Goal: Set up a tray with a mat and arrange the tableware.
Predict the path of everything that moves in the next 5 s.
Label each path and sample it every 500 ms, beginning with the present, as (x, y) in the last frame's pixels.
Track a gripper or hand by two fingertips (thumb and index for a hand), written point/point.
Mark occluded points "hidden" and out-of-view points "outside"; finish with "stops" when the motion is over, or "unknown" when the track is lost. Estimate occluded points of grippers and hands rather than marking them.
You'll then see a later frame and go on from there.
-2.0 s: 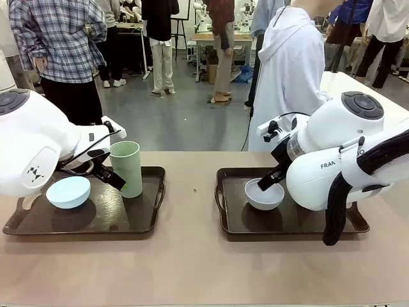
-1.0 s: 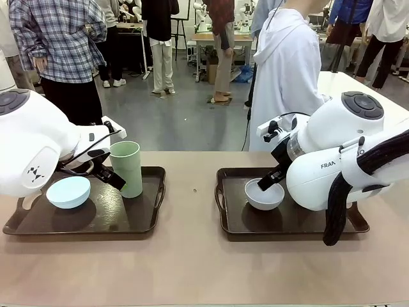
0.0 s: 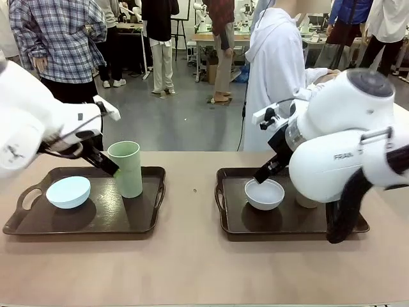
beige cloth mat: hidden hidden (329, 93) (298, 101) (283, 114) (280, 130) (283, 138) (284, 141) (281, 139) (274, 135) (265, 131)
hand on the left: outside outside (326, 90)/(329, 96) (292, 99)/(292, 104) (269, 109)/(269, 114) (258, 118)/(257, 125) (259, 125)/(256, 130) (260, 127)/(257, 132) (256, 122)/(254, 127) (250, 115)/(248, 120) (247, 108)/(246, 114)
hand on the right: (336, 73)/(341, 72) (334, 78)/(339, 79) (327, 84)/(333, 85) (301, 90)/(306, 91) (292, 103)/(297, 104) (294, 119)/(299, 119) (302, 127)/(308, 129) (305, 130)/(311, 133) (301, 129)/(307, 133) (296, 127)/(301, 132) (289, 123)/(293, 131)
robot's left gripper: (118, 176)/(97, 161) (80, 202)/(59, 183) (70, 210)/(49, 190) (70, 202)/(56, 192) (27, 168)/(32, 175) outside outside outside outside outside outside
robot's right gripper: (279, 166)/(257, 181) (323, 189)/(295, 208) (339, 197)/(309, 218) (349, 207)/(322, 214) (389, 202)/(374, 192) outside outside outside outside outside outside

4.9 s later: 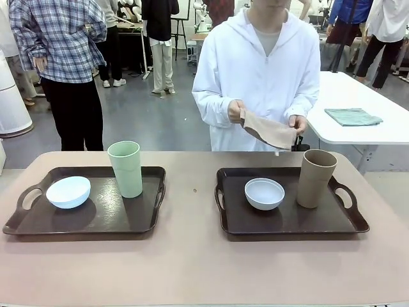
beige cloth mat: (269, 131) (251, 130) (259, 125) (263, 128) (267, 130) (267, 129) (268, 127) (267, 126) (269, 125) (271, 124) (266, 118)
hand on the left: (245, 109)/(243, 115) (257, 104)/(256, 108) (263, 102)/(264, 105) (266, 103)/(267, 108) (269, 104)/(270, 111) (269, 102)/(270, 107) (266, 99)/(269, 105) (261, 99)/(263, 105) (245, 98)/(248, 105) (229, 97)/(232, 104) (238, 80)/(238, 86)
hand on the right: (291, 125)/(296, 132) (278, 116)/(279, 127) (267, 106)/(270, 110) (271, 105)/(274, 109) (275, 103)/(279, 108) (273, 100)/(277, 105) (269, 98)/(275, 101) (273, 98)/(278, 101) (295, 97)/(298, 102) (317, 97)/(318, 103) (311, 96)/(312, 101)
robot's left gripper: outside outside outside outside outside (94, 244)/(73, 237) (133, 283)/(109, 265) (129, 275)/(105, 259) (195, 205)/(160, 204) (226, 220)/(190, 212) (224, 219)/(188, 212)
robot's right gripper: outside outside outside outside outside (407, 195)/outside (407, 198)/outside (406, 196)/outside (394, 192)/(405, 209) (382, 188)/(407, 212) (383, 186)/(408, 210)

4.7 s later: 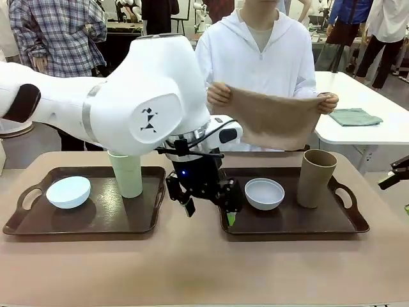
beige cloth mat: (271, 120) (263, 117) (256, 116) (257, 121) (262, 123) (264, 123) (258, 126) stops
hand on the left: (228, 88)/(230, 95) (244, 74)/(244, 80) (258, 65)/(257, 71) (263, 72)/(260, 76) (255, 79)/(252, 83) (244, 81)/(242, 86) (249, 83)/(248, 88) (255, 84)/(254, 90) (257, 85)/(255, 91) (256, 87)/(254, 92) (251, 88)/(249, 94)
hand on the right: (318, 96)/(319, 102) (306, 96)/(307, 100) (280, 88)/(279, 92) (262, 80)/(263, 85) (276, 80)/(277, 86) (290, 84)/(289, 89) (275, 88)/(278, 91) (264, 86)/(265, 90) (268, 87)/(269, 92) stops
robot's left gripper: (232, 222)/(195, 213) (228, 219)/(192, 212) (254, 217)/(219, 210) (266, 207)/(234, 201) (265, 207)/(234, 201) (265, 206)/(233, 200) (254, 187)/(223, 182) (252, 177)/(223, 174) (255, 182)/(227, 180) (258, 186)/(230, 183) (257, 186)/(229, 183)
robot's right gripper: (380, 188)/(406, 211) (378, 173)/(399, 196) (356, 160)/(367, 179) (346, 171)/(362, 189) (345, 171)/(362, 189) (343, 168)/(359, 186) (339, 161)/(347, 177) (330, 168)/(340, 184) (328, 174)/(338, 189) (317, 178)/(326, 194) (311, 183)/(320, 199)

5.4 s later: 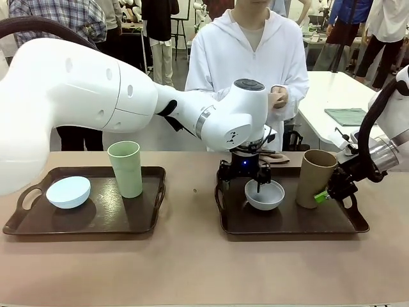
pale grey bowl: (265, 194) (263, 193) (262, 189) (263, 173) (263, 158) (264, 146) stops
tall brown cup: (316, 178) (315, 180) (316, 176) (325, 152) (334, 128) (340, 108) (340, 105) stops
beige cloth mat: (258, 130) (253, 129) (252, 126) (262, 116) (273, 105) (279, 104) (270, 137) (294, 174) (297, 191) (292, 201) (289, 210)
hand on the left: (247, 90)/(245, 95) (237, 89)/(235, 94) (228, 87)/(226, 92) (222, 78)/(220, 84) (216, 70)/(215, 76) (212, 73)/(211, 79) (216, 122)/(215, 128) (222, 174)/(220, 182) (221, 178)/(218, 186) (217, 169)/(214, 177) (215, 158)/(212, 166)
hand on the right: (272, 90)/(272, 95) (267, 87)/(268, 93) (270, 82)/(271, 88) (299, 69)/(302, 76) (329, 57)/(332, 63) (348, 59)/(352, 66) (327, 122)/(330, 128) (375, 175)/(385, 183) (367, 178)/(377, 183) (340, 169)/(350, 170) (314, 157)/(322, 157)
robot's left gripper: (255, 191)/(232, 188) (253, 192)/(237, 191) (247, 192)/(242, 191) (243, 188)/(242, 188) (242, 156)/(240, 155) (238, 147)/(236, 147) stops
robot's right gripper: (305, 188)/(309, 197) (304, 190)/(307, 197) (304, 186)/(312, 200) (310, 174)/(318, 188) (318, 129)/(331, 145) (324, 122)/(334, 137) (322, 117)/(334, 133) stops

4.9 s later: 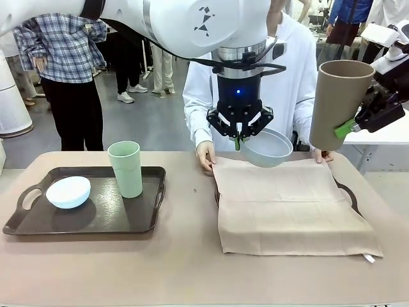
pale grey bowl: (266, 148) (266, 148) (266, 148) (265, 155) (258, 178) (256, 181) (259, 182) (261, 186) (260, 191) stops
tall brown cup: (339, 105) (339, 105) (339, 105) (333, 127) (322, 152) (321, 159) (318, 167) (314, 173) (314, 177) (315, 177) (317, 177)
hand on the left: (214, 162)/(210, 170) (218, 141)/(217, 147) outside outside outside outside outside outside (310, 131)/(312, 136) (335, 120)/(339, 125) (361, 117)/(367, 121)
hand on the right: (319, 161)/(328, 160) (295, 140)/(300, 143) outside outside outside (275, 148)/(276, 152) (283, 136)/(286, 140) (304, 110)/(308, 112) (316, 101)/(322, 99) (320, 100)/(326, 98) (331, 104)/(336, 105)
robot's left gripper: (241, 148)/(239, 148) (241, 148)/(239, 148) (241, 148)/(239, 148) (242, 155)/(240, 155) (237, 181)/(236, 181) (238, 182)/(236, 182) (241, 183)/(239, 183) (245, 188)/(243, 188) (247, 191)/(238, 191) (252, 192)/(227, 192) (250, 183)/(220, 184)
robot's right gripper: (322, 117)/(334, 133) (322, 117)/(334, 133) (322, 117)/(334, 133) (321, 141)/(330, 154) (310, 161)/(318, 174) (311, 162)/(318, 175) (309, 175)/(317, 187) (304, 179)/(311, 192) (303, 180)/(312, 194) (308, 176)/(317, 191) (331, 171)/(337, 183)

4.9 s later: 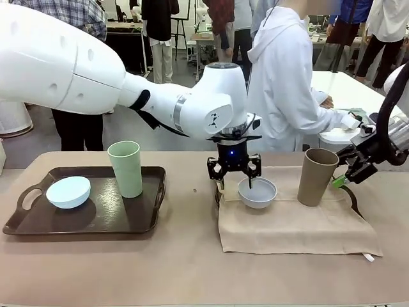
green cloth mat: (353, 117) (354, 116) (351, 112) (336, 103) (322, 98) (305, 105) (261, 108) (216, 111) (176, 114) (143, 118) (123, 120)
hand on the left: (359, 117)/(366, 122) (368, 115)/(374, 120) (360, 111)/(365, 115) (350, 104)/(354, 108) (336, 100)/(339, 104) (299, 105)/(301, 112) (252, 103)/(251, 109) (204, 101)/(201, 107) (164, 102)/(159, 107) (134, 105)/(129, 108) (116, 107)/(111, 108)
hand on the right: (328, 104)/(333, 106) (342, 105)/(348, 105) (341, 104)/(346, 104) (331, 94)/(337, 95) (322, 87)/(328, 88) (308, 94)/(314, 95) (271, 99)/(275, 102) (234, 104)/(236, 110) (197, 111)/(197, 118) (160, 119)/(158, 125) (137, 123)/(134, 130)
robot's left gripper: (250, 186)/(224, 187) (245, 173)/(212, 171) (232, 154)/(195, 149) (227, 153)/(190, 146) (228, 153)/(191, 146) (228, 153)/(191, 146) (222, 145)/(185, 141) (120, 145)/(89, 147) (63, 155)/(29, 159) (70, 156)/(37, 160) outside
robot's right gripper: (326, 172)/(334, 185) (357, 160)/(353, 166) (365, 147)/(345, 154) (356, 141)/(332, 148) (358, 142)/(334, 148) (358, 142)/(334, 148) (363, 148)/(338, 154) (401, 160)/(373, 158) outside/(406, 162) outside/(408, 163) outside

